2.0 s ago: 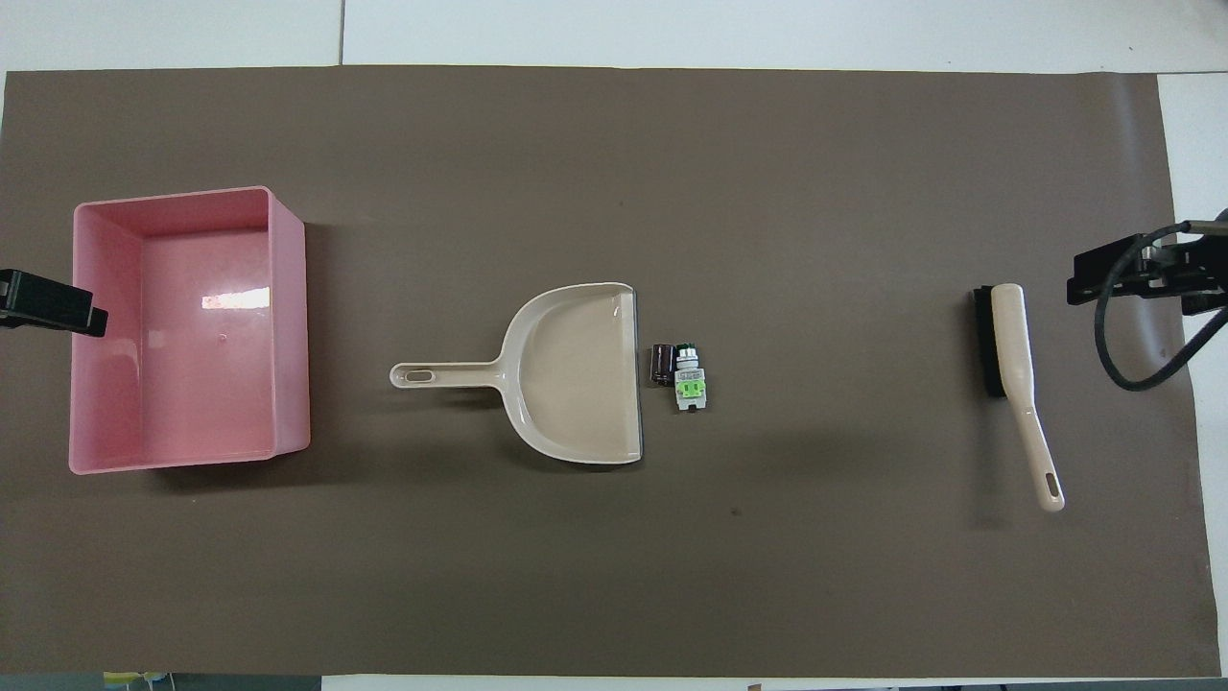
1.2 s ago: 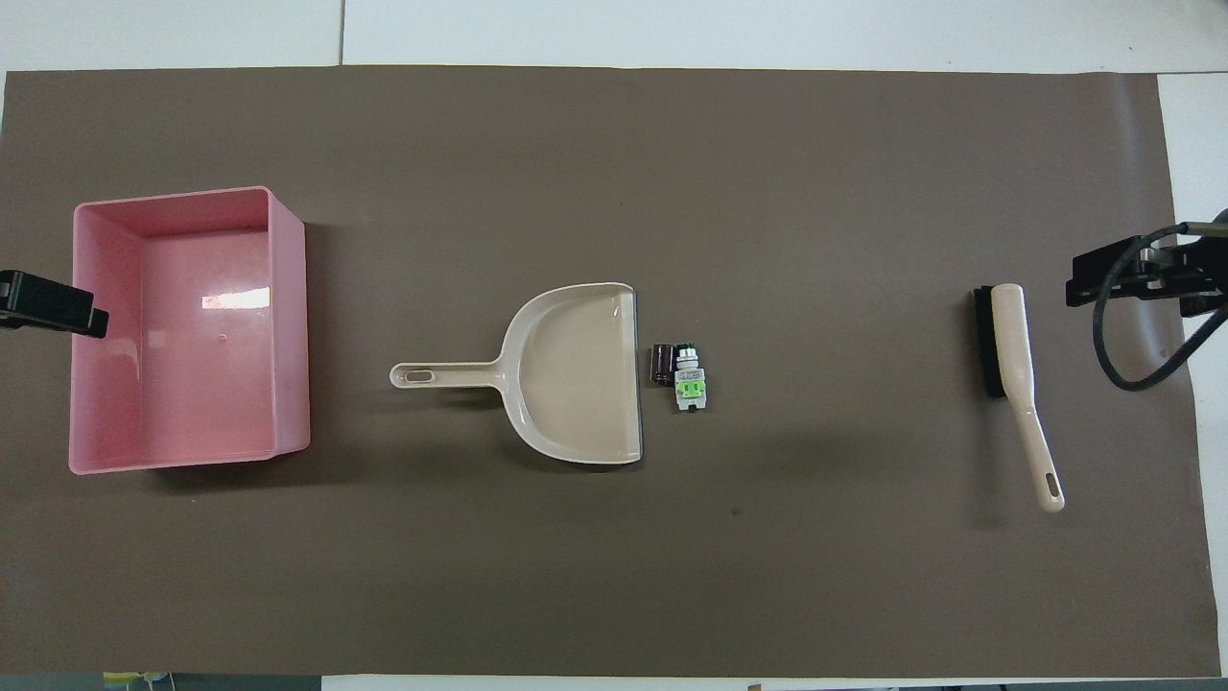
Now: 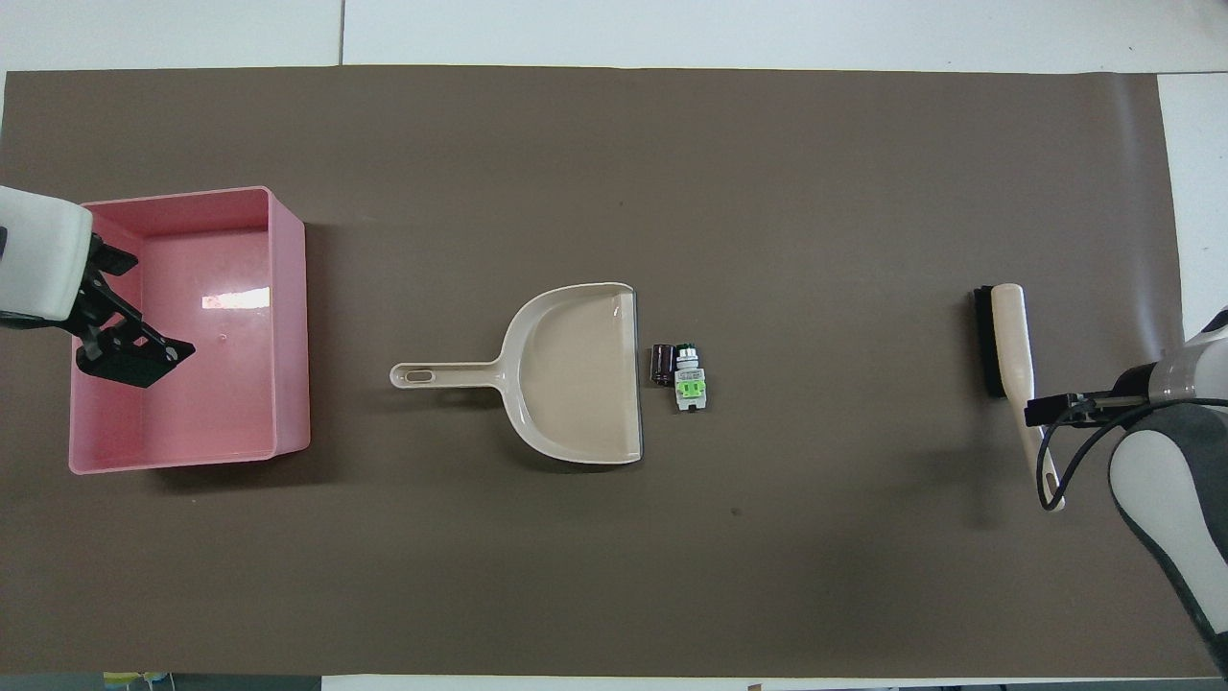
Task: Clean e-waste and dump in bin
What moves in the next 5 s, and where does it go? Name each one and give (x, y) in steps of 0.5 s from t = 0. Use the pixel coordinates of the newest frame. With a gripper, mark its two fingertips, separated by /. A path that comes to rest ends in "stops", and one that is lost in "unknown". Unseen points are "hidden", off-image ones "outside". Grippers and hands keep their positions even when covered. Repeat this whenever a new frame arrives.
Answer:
beige hand brush: (1015, 380) (1015, 380) (1015, 380) (999, 377) (923, 364) (842, 384) (786, 420) (770, 431) (762, 428) (759, 423) (736, 418)
robot's left gripper: (174, 349)/(120, 267) (283, 390)/(266, 297) (442, 406)/(426, 329) (466, 412)/(452, 340) (479, 410)/(465, 341) (488, 418)/(474, 349) (483, 416)/(469, 347) (483, 418)/(469, 350) (483, 412)/(471, 357) (479, 379)/(474, 354) (453, 396)/(447, 370)
robot's right gripper: (1110, 414)/(1033, 415) (1077, 444)/(1006, 445) (1060, 445)/(1013, 446) (1042, 443)/(1022, 444) (973, 420)/(952, 421) (854, 447)/(833, 450) (804, 492)/(784, 495) (796, 494)/(775, 496) (787, 488)/(767, 491) (782, 484)/(762, 486) (767, 480)/(748, 483)

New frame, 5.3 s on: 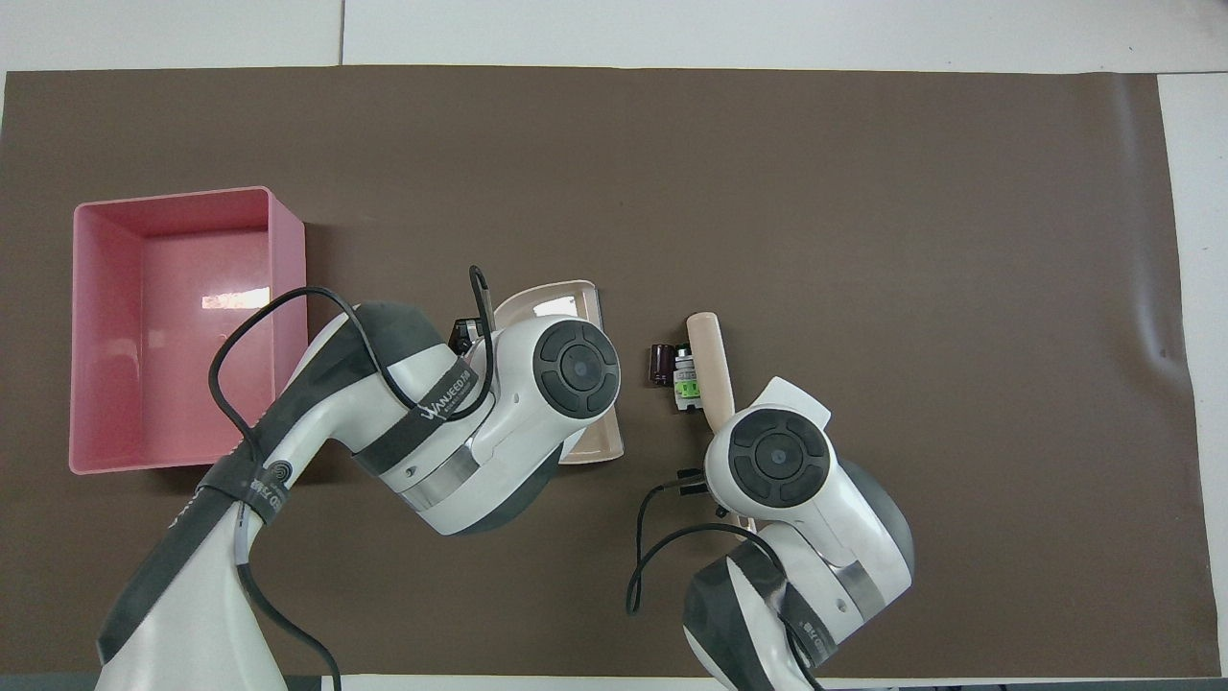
beige dustpan: (535, 374) (538, 380) (538, 383) (533, 377) (524, 365) (486, 353) (378, 324) (226, 297) (120, 294) (115, 310) (159, 328)
beige hand brush: (721, 415) (665, 425) (603, 436) (595, 437) (675, 422) (855, 373) (1011, 356) (1028, 363) (1020, 370) stops
black cylindrical capacitor: (662, 363) (631, 361) hidden hidden (532, 336) (494, 323) (388, 294) (229, 273) (122, 273) (134, 271) (245, 256)
white and green push-button switch: (687, 378) (668, 380) hidden hidden (535, 383) (501, 377) (398, 354) (247, 330) (142, 329) (125, 341) (167, 350)
robot's left gripper: (454, 395)/(451, 369) (452, 383)/(454, 357) (451, 388)/(452, 363) (445, 378)/(447, 353) (438, 370)/(439, 345) (411, 363)/(412, 337) (278, 337)/(277, 307) (104, 324)/(99, 293) outside outside outside
robot's right gripper: (742, 473)/(723, 476) (690, 493)/(670, 496) (609, 500)/(590, 504) (611, 496)/(593, 501) (685, 512)/(664, 519) (897, 438)/(874, 439) (1049, 417)/(1027, 419) (1061, 426)/(1040, 428) (1049, 434)/(1028, 435) stops

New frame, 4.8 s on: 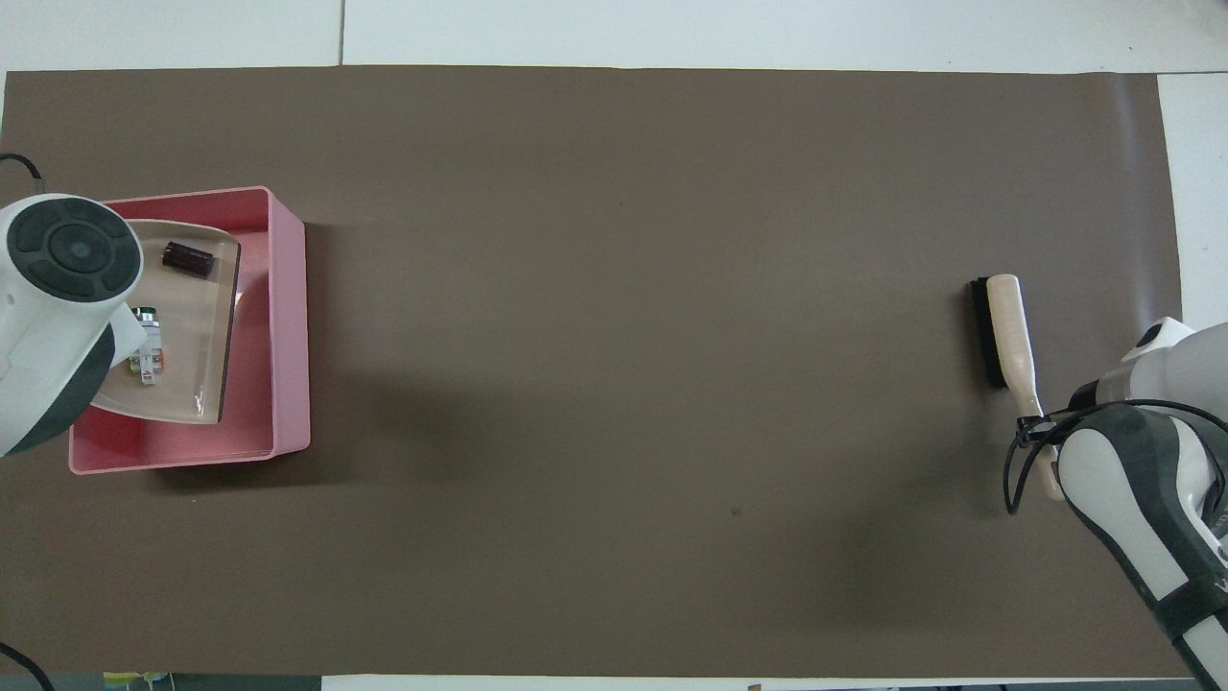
beige dustpan: (150, 319) (154, 326) (142, 318) (226, 318) (410, 347) (550, 376) (589, 372) stops
black cylindrical capacitor: (188, 257) (259, 256) (256, 259) hidden (255, 255) (255, 256) (257, 271) (255, 259) stops
white and green push-button switch: (146, 345) (202, 351) (254, 350) hidden hidden (265, 349) (265, 349) (265, 349) hidden hidden (265, 349)
robot's left gripper: outside outside outside (70, 308)/(74, 275) (313, 347)/(316, 318) (458, 380)/(459, 353) (505, 377)/(506, 351) (504, 382)/(505, 336) (434, 402)/(388, 338) (352, 371)/(268, 362) (221, 304)/(126, 314)
robot's right gripper: (1045, 435)/(1025, 436) (1070, 428)/(1012, 433) (1120, 351)/(1035, 352) (1192, 311)/(1085, 300) outside/(1124, 295) outside/(1134, 294) (1203, 306)/(1090, 294) (1190, 306)/(1077, 294) (1189, 307)/(1076, 296) (1179, 305)/(1069, 297) (1181, 301)/(1071, 299)

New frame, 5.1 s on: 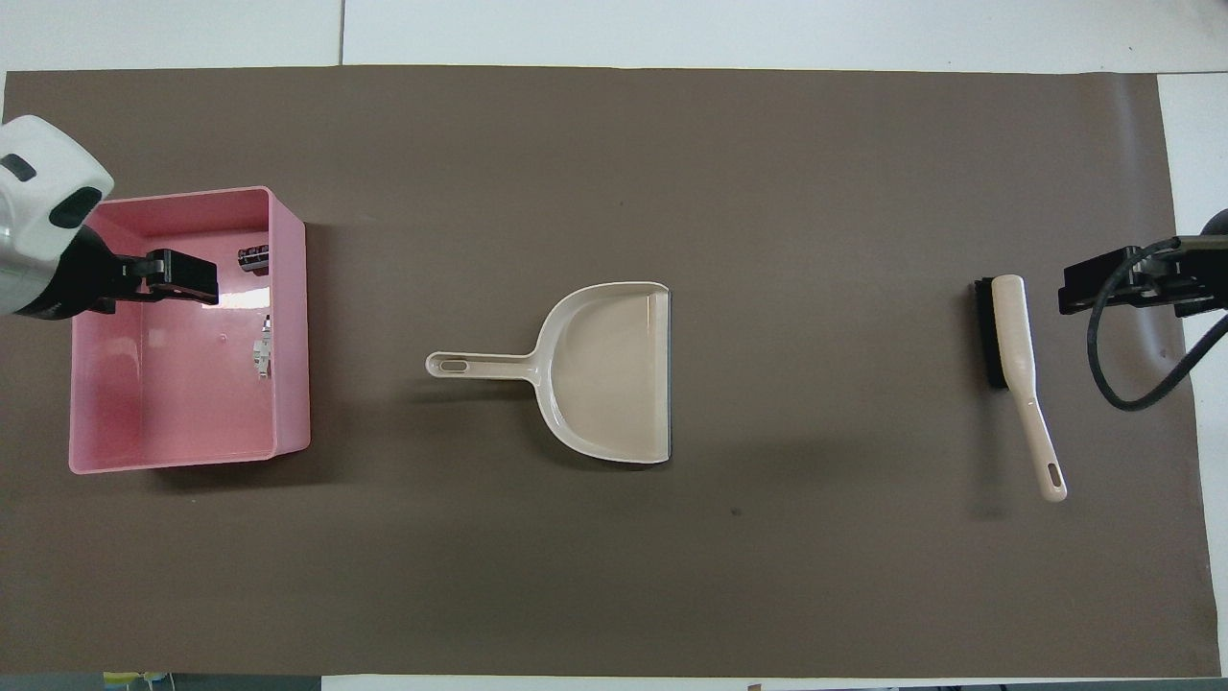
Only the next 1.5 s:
robot's left gripper: (199, 287)/(101, 297) (118, 274)/(16, 279) (121, 299)/(20, 301) (120, 301)/(18, 303)

